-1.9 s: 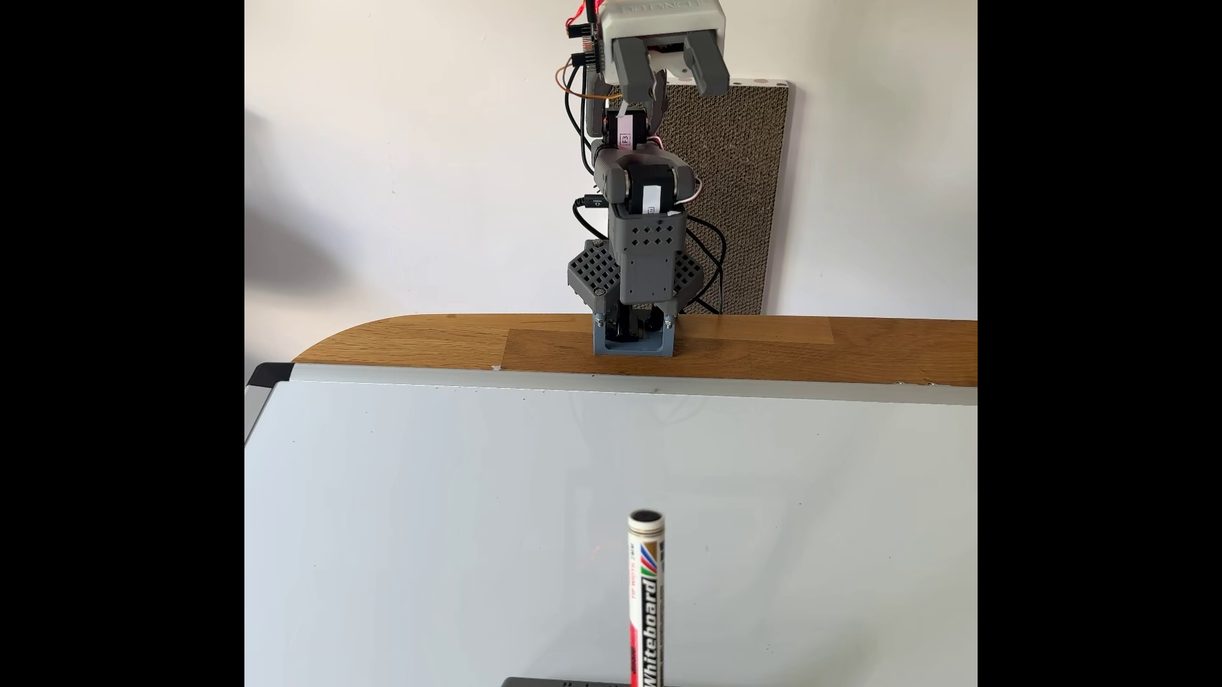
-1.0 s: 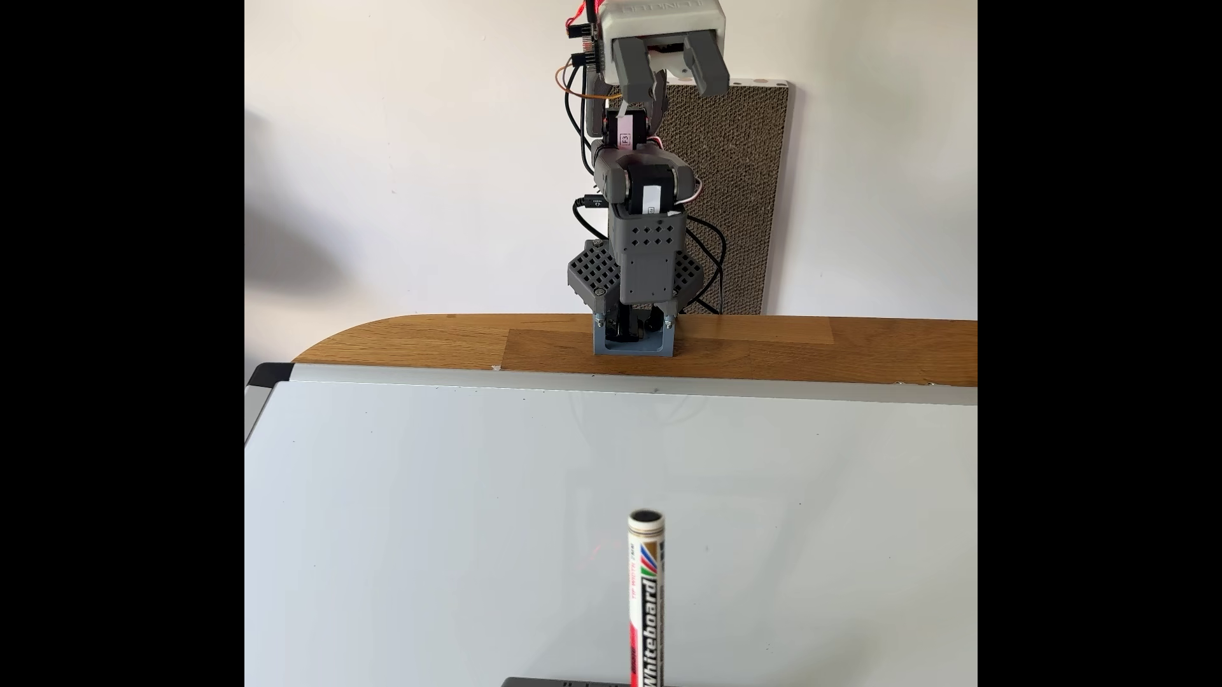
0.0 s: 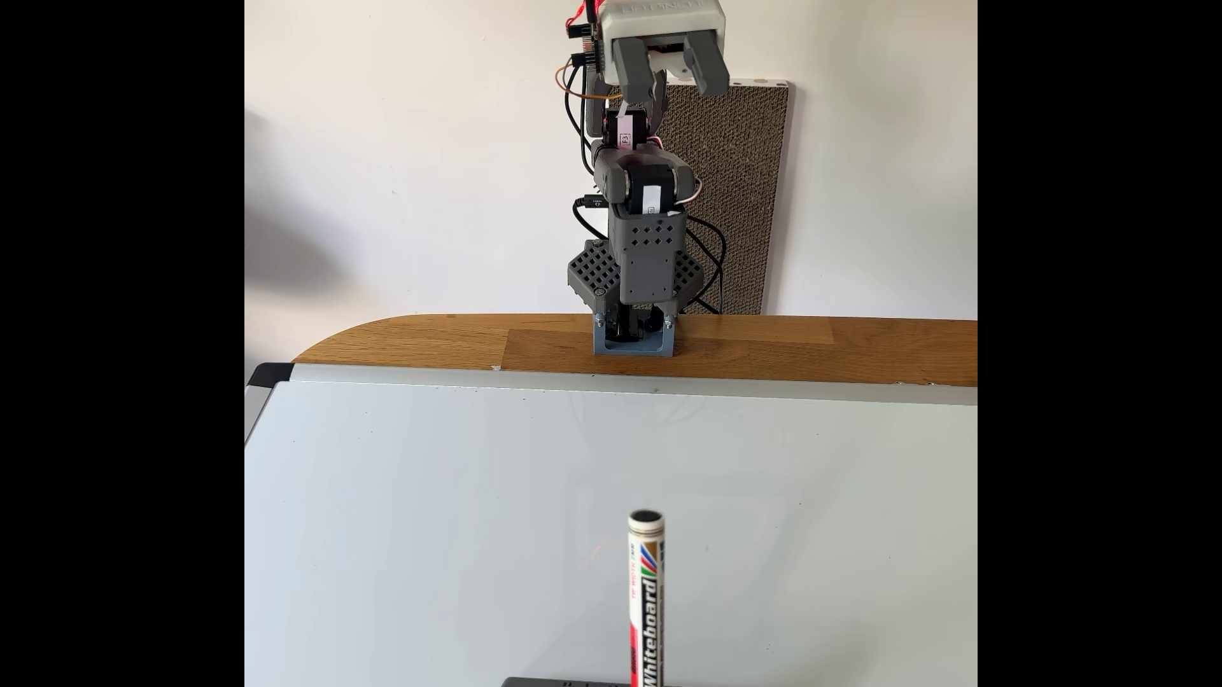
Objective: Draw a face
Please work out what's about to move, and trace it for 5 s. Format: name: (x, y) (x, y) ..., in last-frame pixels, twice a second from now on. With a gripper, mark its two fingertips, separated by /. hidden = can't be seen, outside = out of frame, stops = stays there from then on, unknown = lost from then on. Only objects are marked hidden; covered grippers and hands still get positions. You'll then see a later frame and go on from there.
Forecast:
gripper: (667, 87)/outside (667, 87)/outside (667, 87)/outside (661, 79)/outside (683, 118)/outside (700, 275)/(773, 166) (710, 406)/(800, 376) (657, 472)/(731, 493) (666, 474)/(746, 502) (664, 485)/(739, 556) (661, 479)/(757, 561)

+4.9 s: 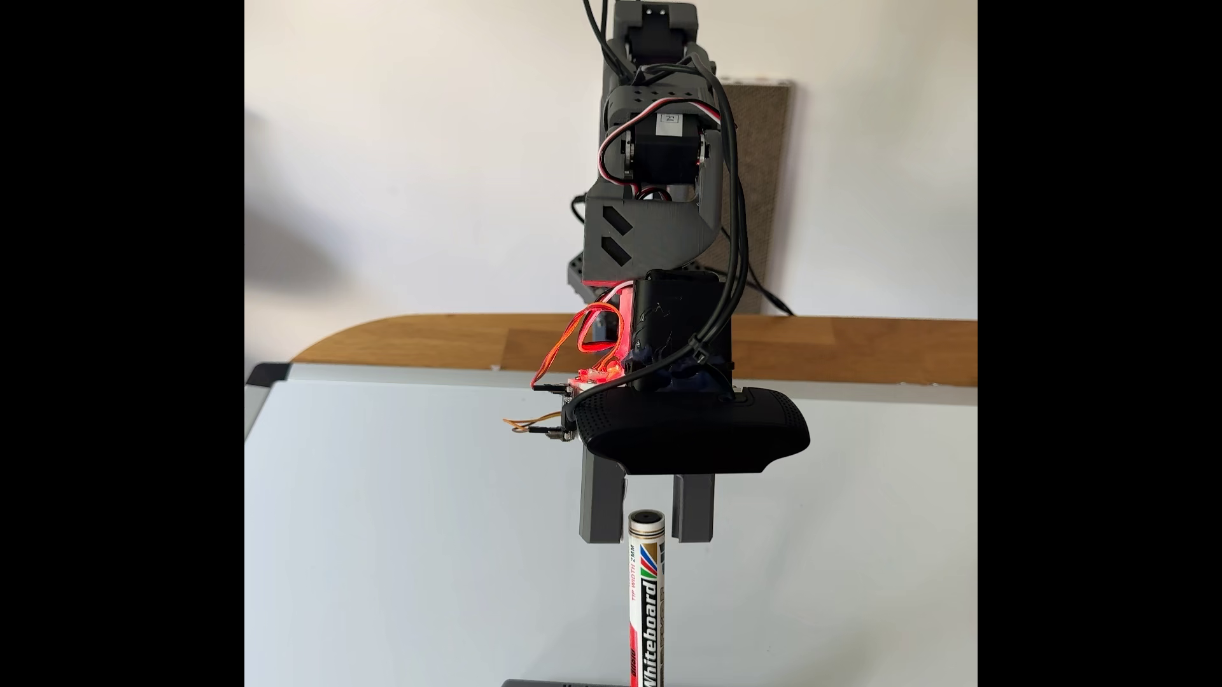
gripper: (662, 481)/(751, 563) (667, 482)/(779, 577) (669, 478)/(781, 587) (668, 477)/(779, 590) (668, 492)/(776, 617) (668, 494)/(777, 617) (671, 513)/(764, 623) (675, 540)/(737, 616) (691, 547)/(741, 602) stops

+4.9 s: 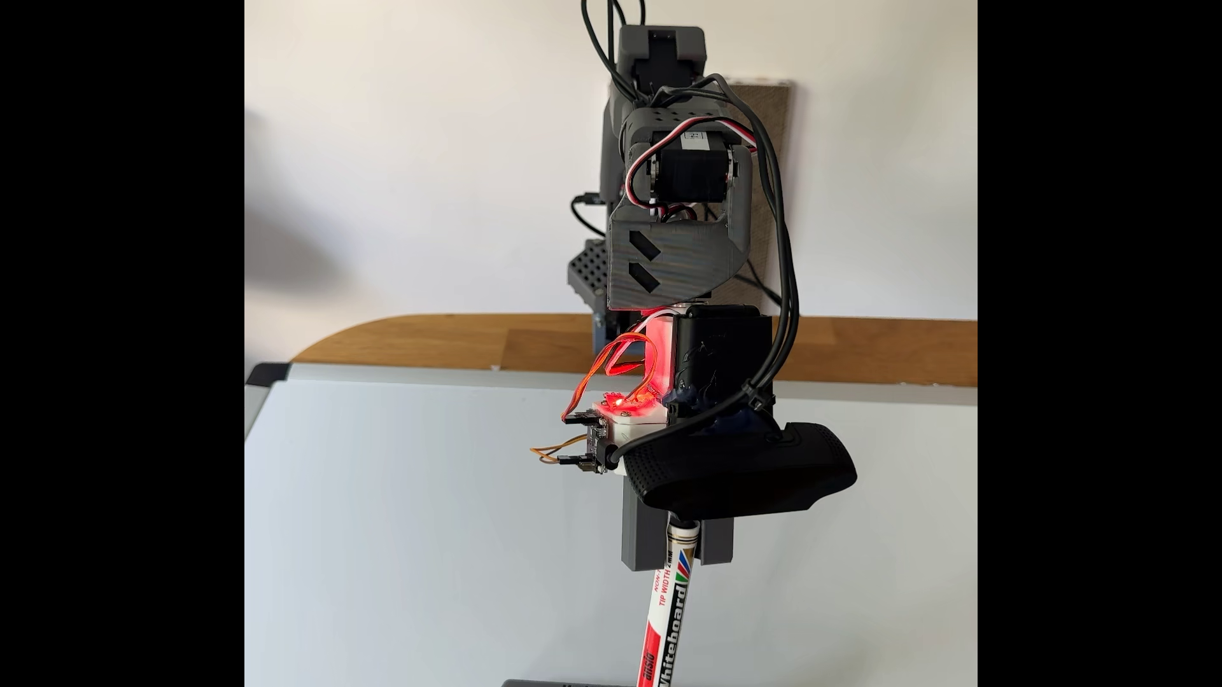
whiteboard marker: (663, 641) (661, 641) (660, 641) (657, 640) (655, 639) (656, 639) (657, 639) (667, 581) (682, 469) (700, 436) (721, 480)
gripper: (693, 556)/(741, 604) (692, 554)/(726, 591) (691, 553)/(712, 575) (678, 539)/(697, 561) (681, 542)/(693, 555) (682, 542)/(682, 543) (682, 541)/(682, 542) (689, 482)/(690, 483) (648, 397)/(649, 398) (758, 322)/(759, 322) (761, 395)/(763, 395)

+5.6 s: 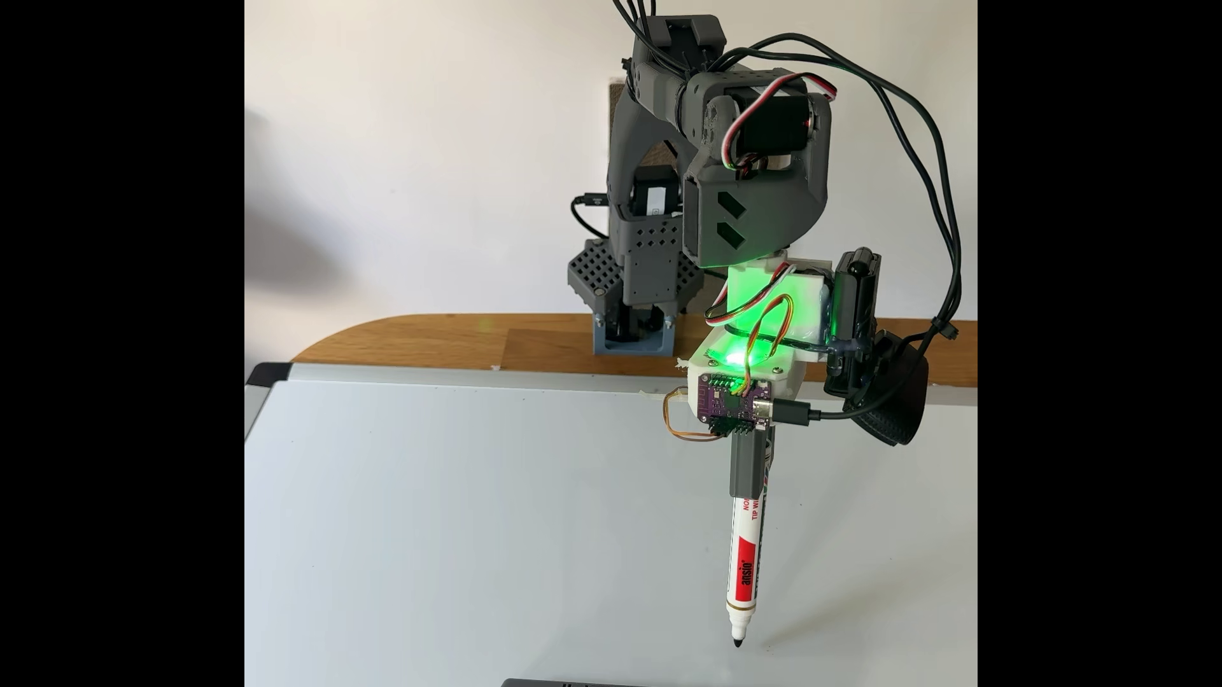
whiteboard marker: (747, 532) (745, 538) (743, 532) (738, 513) (727, 486) (700, 488) (652, 511) (603, 534) (603, 529) (603, 520) (604, 504)
gripper: (753, 467)/(755, 467) (752, 474)/(754, 474) (751, 478)/(753, 478) (741, 457)/(743, 457) (738, 430)/(739, 430) (661, 425)/(663, 425) (613, 450)/(615, 450) (612, 474)/(614, 474) (612, 468)/(614, 469) (613, 466)/(614, 466) (606, 443)/(607, 443)

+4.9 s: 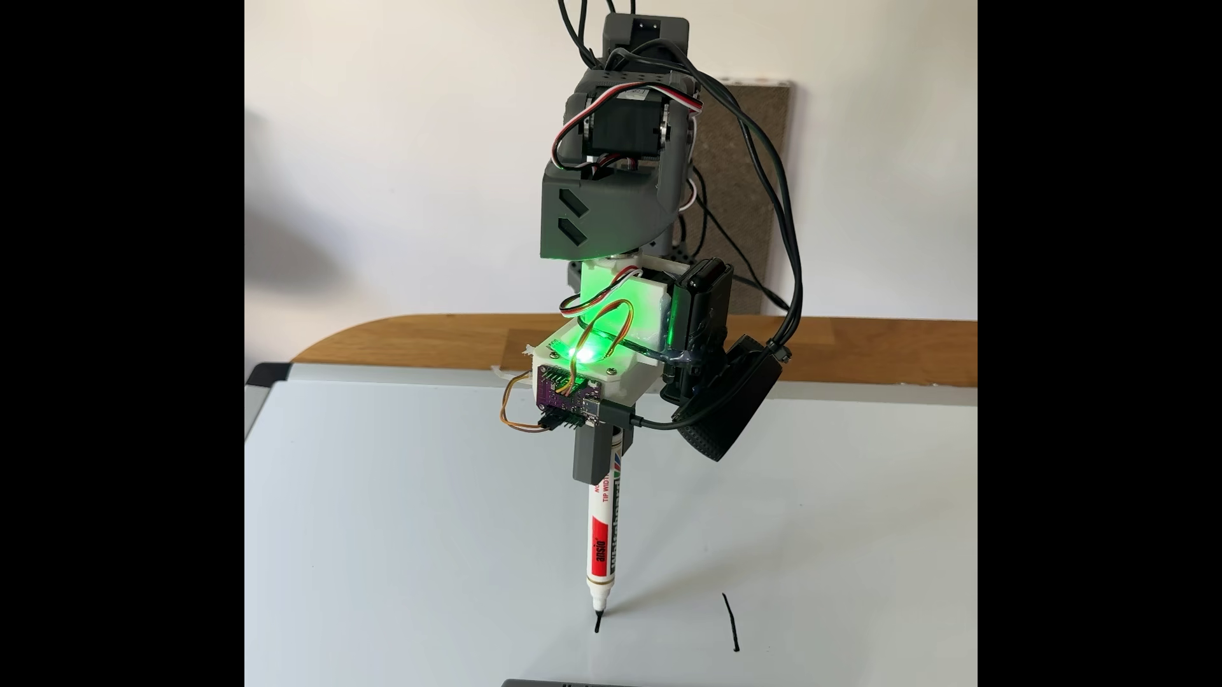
whiteboard marker: (603, 513) (605, 478) (645, 456) (740, 415) (779, 444) (772, 464) (767, 452) (785, 431) (747, 450) (730, 457) (661, 471)
gripper: (607, 452)/(609, 452) (608, 415)/(610, 416) (643, 386)/(645, 386) (745, 336)/(746, 336) (788, 361)/(788, 362) (782, 390)/(783, 391) (773, 379)/(773, 380) (798, 356)/(799, 357) (758, 382)/(759, 383) (744, 391)/(745, 392) (662, 406)/(663, 407)

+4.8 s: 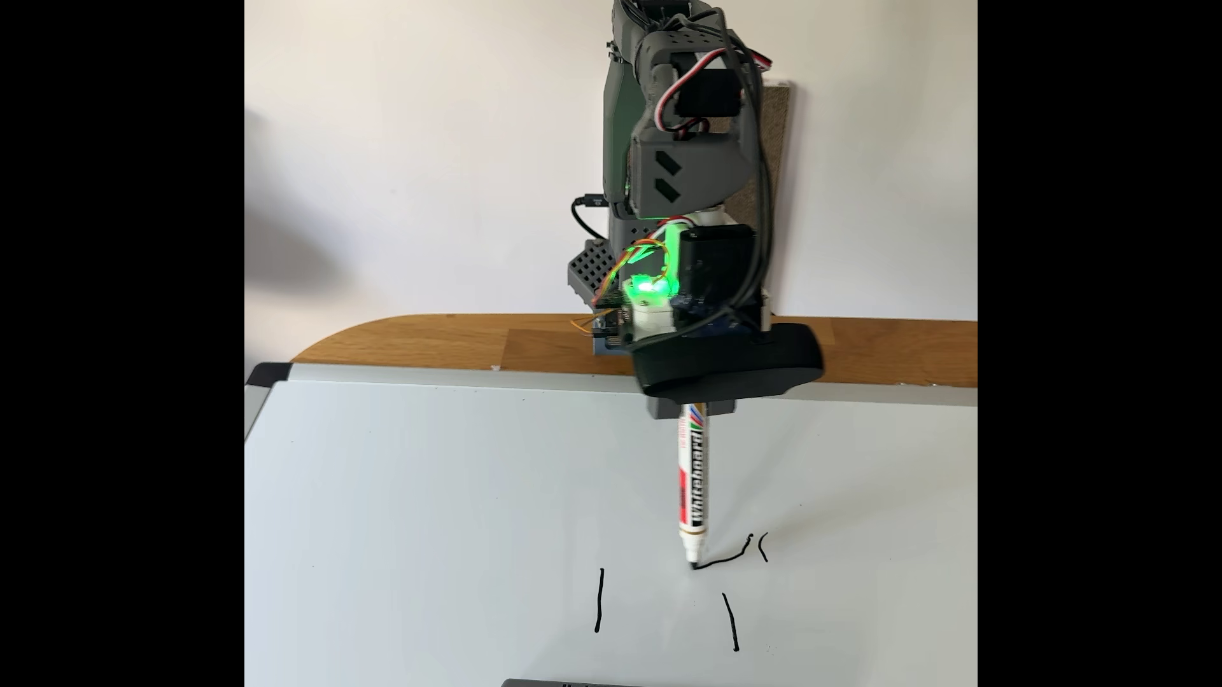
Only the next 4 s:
whiteboard marker: (693, 471) (596, 469) (531, 458) (503, 452) (573, 441) (661, 321) (666, 185) (689, 156) (685, 139)
gripper: (692, 404)/(693, 405) (601, 403)/(601, 404) (537, 391)/(536, 392) (509, 382)/(508, 383) (584, 371)/(584, 372) (661, 252)/(662, 252) (660, 174)/(661, 173) (675, 141)/(675, 139) (670, 113)/(670, 112)

